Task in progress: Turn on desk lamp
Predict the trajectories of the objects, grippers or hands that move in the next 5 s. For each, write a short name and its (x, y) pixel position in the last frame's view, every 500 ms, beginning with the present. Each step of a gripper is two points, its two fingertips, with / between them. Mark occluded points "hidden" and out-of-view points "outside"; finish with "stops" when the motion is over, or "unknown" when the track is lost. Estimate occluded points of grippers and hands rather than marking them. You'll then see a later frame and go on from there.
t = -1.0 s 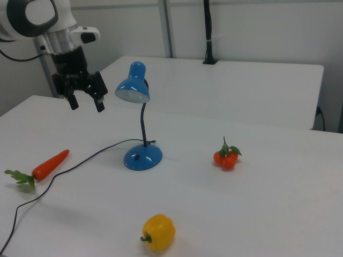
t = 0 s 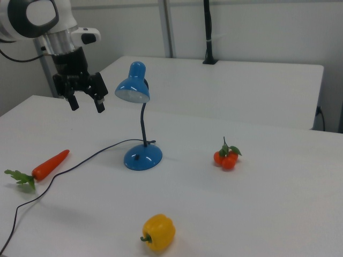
gripper: (101, 111)/(78, 109) (98, 114)/(84, 113) (91, 115)/(91, 115) (94, 121)/(94, 121) (109, 141)/(108, 141) (116, 159)/(115, 159) (129, 161)/(129, 161) (135, 154)/(135, 154) (138, 154)/(138, 154) stops

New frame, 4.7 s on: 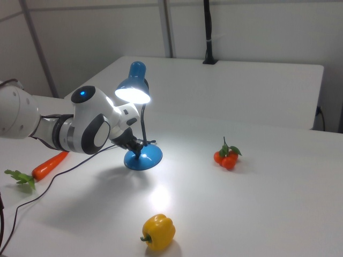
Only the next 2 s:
gripper: (139, 153)/(139, 153) (139, 152)/(138, 152) (125, 155)/(125, 155) (106, 137)/(106, 137) (92, 116)/(92, 116)

